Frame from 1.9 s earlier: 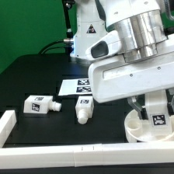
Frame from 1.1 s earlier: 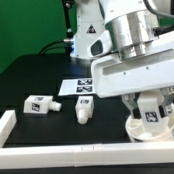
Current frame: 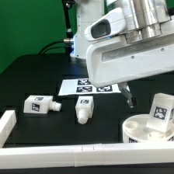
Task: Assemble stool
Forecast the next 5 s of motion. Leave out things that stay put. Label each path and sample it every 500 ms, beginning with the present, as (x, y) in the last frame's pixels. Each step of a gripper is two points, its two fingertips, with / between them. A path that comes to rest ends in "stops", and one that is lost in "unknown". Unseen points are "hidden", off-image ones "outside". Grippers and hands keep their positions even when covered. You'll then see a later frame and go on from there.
white stool leg: (161, 115) (161, 115) (161, 115) (161, 115) (161, 115) (162, 110) (163, 108) (163, 109) (164, 109) (164, 109) (167, 111)
round white stool seat: (150, 133) (150, 133) (150, 133) (150, 133) (150, 133) (150, 129) (150, 128) (150, 128) stops
gripper: (138, 106)/outside (167, 103)/outside (171, 105)/outside (165, 103)/outside (160, 102)/outside (162, 99)/outside (152, 96)/outside (156, 91)/outside (148, 89)/outside (153, 91)/outside (166, 90)/outside

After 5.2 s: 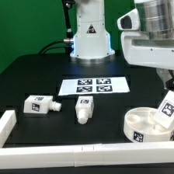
white stool leg: (169, 112) (168, 111) (165, 110) (165, 110) (165, 110) (165, 110) (165, 110) (165, 110) (165, 112) (164, 116) (162, 117)
round white stool seat: (150, 126) (150, 126) (150, 128) (150, 128) (150, 128) (150, 128) (150, 128) (150, 128) (150, 130) (150, 132) (149, 131)
gripper: (172, 90)/(172, 90) (172, 87)/(172, 88) (165, 86)/outside (165, 84)/outside (162, 86)/outside (160, 89)/outside (152, 97)/outside (156, 99)/outside (166, 100)/outside (168, 106)/(172, 111) (170, 106)/(169, 112)

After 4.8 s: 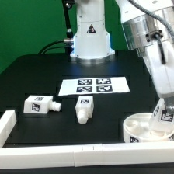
white stool leg: (163, 116) (159, 118) (155, 120) (153, 121) (153, 121) (153, 121) (153, 121) (153, 121) (153, 121) (153, 121) (157, 120)
round white stool seat: (150, 131) (148, 132) (146, 132) (145, 132) (145, 132) (145, 132) (145, 132) (145, 132) (145, 132) (145, 132) (148, 132)
gripper: (170, 106)/(172, 111) (168, 109)/(158, 113) (162, 110)/(148, 114) (166, 96)/(164, 97) (158, 93)/outside (148, 97)/outside (142, 104)/outside (137, 110)/(171, 98) (133, 118)/(165, 106) (139, 122)/(172, 113) (146, 120)/(164, 116)

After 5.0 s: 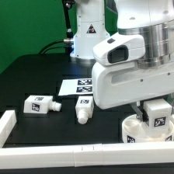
white stool leg: (157, 120) (163, 120) (164, 119) (163, 118) (163, 118) (163, 118) (163, 118) (163, 118) (163, 118) (163, 118) (167, 117)
round white stool seat: (148, 132) (152, 132) stops
gripper: (146, 120)/(164, 116) (156, 116)/outside (160, 114)/(172, 120) (168, 114)/(170, 121) (165, 102)/outside (158, 96)/outside (151, 94)/outside (156, 99)/outside (158, 105)/outside (165, 116)/(172, 105) (164, 111)/outside

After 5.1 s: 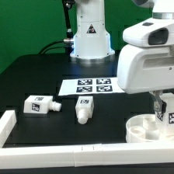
white stool leg: (168, 116) (168, 118) (167, 118) (170, 119) (169, 120) (169, 120) (169, 120) (169, 120) (169, 120) (169, 120) (168, 120)
gripper: (163, 111)/outside (162, 110)/outside (160, 110)/outside (167, 108)/(172, 114) (166, 106)/outside (159, 103)/outside (161, 104)/outside (162, 107)/outside (172, 108)/outside outside outside

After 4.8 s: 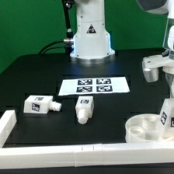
white stool leg: (169, 120) (165, 120) (164, 120) (160, 119) (149, 119) (135, 122) (135, 122) stops
gripper: outside outside (164, 120)/outside (148, 117)/(167, 118) (143, 117)/(162, 120) (130, 118)/(142, 125) (125, 115)/(142, 127) (107, 93)/(129, 104) (102, 94)/(125, 103) (91, 90)/(118, 95) (75, 95)/(104, 96)

